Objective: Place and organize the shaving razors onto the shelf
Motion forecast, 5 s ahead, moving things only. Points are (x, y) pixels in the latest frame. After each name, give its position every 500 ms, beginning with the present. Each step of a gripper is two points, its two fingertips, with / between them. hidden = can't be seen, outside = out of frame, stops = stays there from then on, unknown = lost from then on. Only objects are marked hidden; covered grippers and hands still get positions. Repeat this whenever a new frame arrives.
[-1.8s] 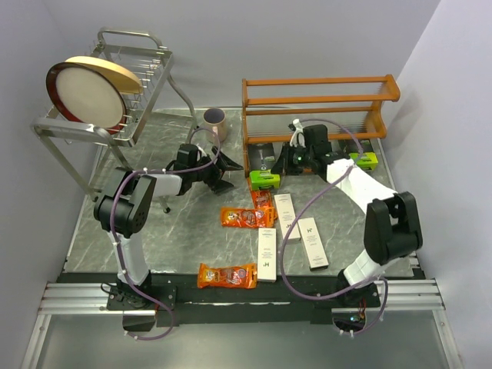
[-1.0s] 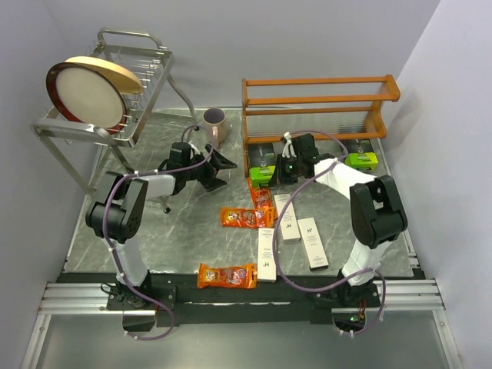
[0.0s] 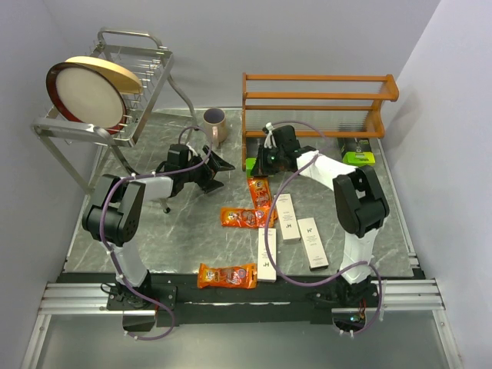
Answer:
robot's left gripper: (223, 184)/(234, 168) (223, 184)/(234, 168) (223, 185)/(234, 169) (222, 186)/(233, 170) (222, 181)/(234, 167) (234, 161)/(250, 159) (242, 159)/(261, 152) (255, 168)/(270, 159) (253, 163)/(268, 155) (249, 132)/(267, 132) (244, 144)/(261, 142)
robot's right gripper: (252, 174)/(252, 174) (247, 172)/(247, 172) (250, 172)/(250, 172) (256, 173)/(256, 173) (263, 169)/(268, 168) (274, 175)/(296, 167) (248, 166)/(268, 174) (261, 167)/(281, 183) (259, 164)/(278, 182) (253, 142)/(267, 162) (252, 150)/(266, 171)

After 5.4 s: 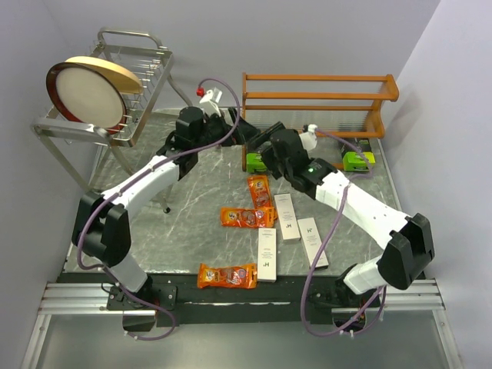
orange razor pack: (248, 218) (248, 218) (248, 218) (248, 218) (248, 218) (247, 217) (243, 207) (238, 197) (234, 188) (238, 197) (237, 194)
robot's left gripper: (244, 133)/(261, 132) (246, 131)/(261, 129) (245, 139)/(262, 137) (224, 190)/(244, 192) (221, 205)/(235, 205) (220, 216)/(225, 215) (221, 206)/(221, 206) (224, 199)/(224, 199) (224, 186)/(224, 186) stops
robot's right gripper: (251, 140)/(265, 160) (249, 136)/(264, 153) (249, 144)/(267, 152) (257, 179)/(275, 171) (252, 197)/(264, 184) (251, 197)/(264, 183) (257, 199)/(270, 182) (258, 212)/(268, 194) (252, 216)/(260, 200) (251, 200)/(259, 182) (243, 209)/(249, 191)

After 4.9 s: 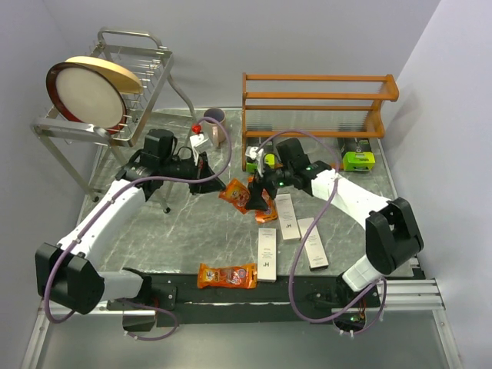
orange razor pack: (238, 196) (234, 189) (250, 178) (312, 149) (338, 134) (351, 124) (349, 124) (351, 124) (358, 125) (361, 123) (355, 121)
robot's left gripper: (226, 188)/(226, 188) (218, 180)/(218, 180) (207, 160)/(223, 170) (211, 153)/(230, 159) (214, 155)/(232, 161) (217, 174)/(234, 182) (223, 179)/(239, 189) (224, 180)/(240, 190) (226, 181)/(241, 191) (229, 185)/(244, 196) (232, 189)/(246, 201)
robot's right gripper: (245, 207)/(251, 188) (243, 207)/(246, 199) (261, 194)/(261, 193) (314, 167)/(315, 167) (335, 149)/(337, 150) (346, 137)/(348, 138) (346, 131)/(351, 136) (344, 140)/(349, 145) (352, 139)/(354, 141) (354, 133)/(354, 133) (351, 125)/(352, 130)

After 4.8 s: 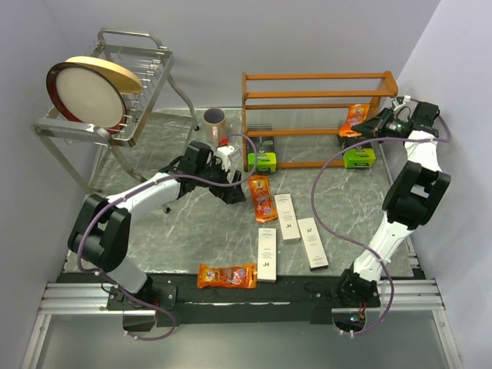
robot's left gripper: (231, 188)/(245, 199) (231, 190)/(246, 202) (232, 189)/(246, 202) (226, 182)/(242, 195) (198, 175)/(216, 183) (185, 172)/(203, 177) (182, 172)/(200, 176) (189, 176)/(207, 181) (199, 184)/(215, 189) (207, 183)/(223, 190) (217, 186)/(233, 194)
robot's right gripper: (352, 128)/(352, 128) (353, 126)/(357, 134) (358, 123)/(369, 134) (360, 134)/(366, 136) (341, 136)/(341, 136) (346, 129)/(346, 129) (354, 130)/(354, 130) (348, 127)/(348, 127) (338, 129)/(338, 129) (340, 118)/(340, 118) (348, 113)/(348, 113)

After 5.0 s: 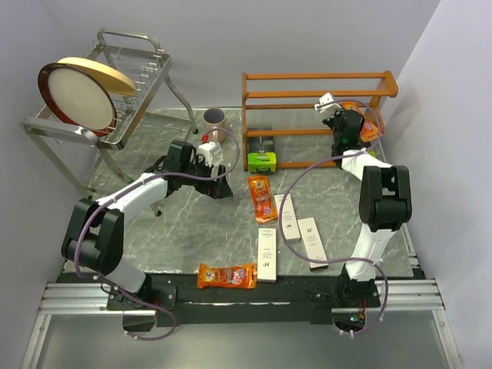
orange razor pack: (361, 121) (366, 118) (369, 118) (367, 117) (366, 117) (367, 117) (367, 113) (366, 111) stops
robot's left gripper: (217, 186)/(232, 194) (221, 185)/(236, 193) (220, 174)/(238, 183) (226, 126)/(249, 131) (233, 127)/(251, 129) (238, 130)/(250, 131) (227, 144)/(235, 146) (226, 143)/(241, 147) (232, 133)/(250, 135) (237, 138)/(255, 140) (237, 135)/(256, 137)
robot's right gripper: (347, 114)/(347, 114) (354, 112)/(354, 112) (354, 116)/(354, 116) (361, 87)/(387, 88) (378, 105)/(400, 114) (389, 107)/(410, 117) (379, 119)/(399, 127) (381, 111)/(399, 118) (381, 110)/(401, 118) (372, 109)/(391, 116) (363, 112)/(378, 120)

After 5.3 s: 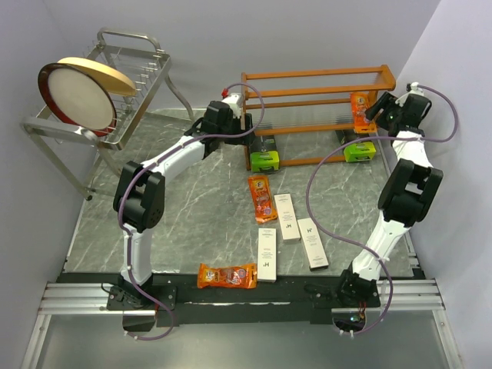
green and black razor box: (264, 153) (264, 153) (260, 153) (255, 155) (248, 158) stops
green and black razor box: (356, 145) (356, 145) (354, 147) (351, 154) (347, 161) stops
orange razor pack: (363, 112) (362, 112) (361, 114) (359, 122) (354, 128) stops
orange razor pack: (227, 276) (227, 276) (227, 276) (227, 276) (227, 276) (227, 276) (227, 275) (230, 263) (238, 237) (251, 218) (257, 214)
wooden shelf: (315, 116) (315, 116) (313, 117) (310, 122) (306, 126) stops
robot's left gripper: (237, 135)/(256, 138) (239, 130)/(258, 133) (243, 132)/(261, 135) (239, 133)/(257, 137) (220, 141)/(244, 144) (217, 206)/(223, 228) (223, 259)/(221, 282) (222, 266)/(222, 270) (231, 232)/(230, 237) (240, 210)/(239, 215) (242, 209)/(241, 215)
robot's right gripper: (365, 111)/(380, 119) (366, 109)/(380, 118) (365, 110)/(377, 120) (364, 119)/(376, 130) (367, 116)/(382, 129) (362, 154)/(383, 164) (346, 164)/(368, 168) (321, 175)/(338, 170) (283, 218)/(288, 202) (264, 226)/(267, 211) (254, 215)/(256, 209)

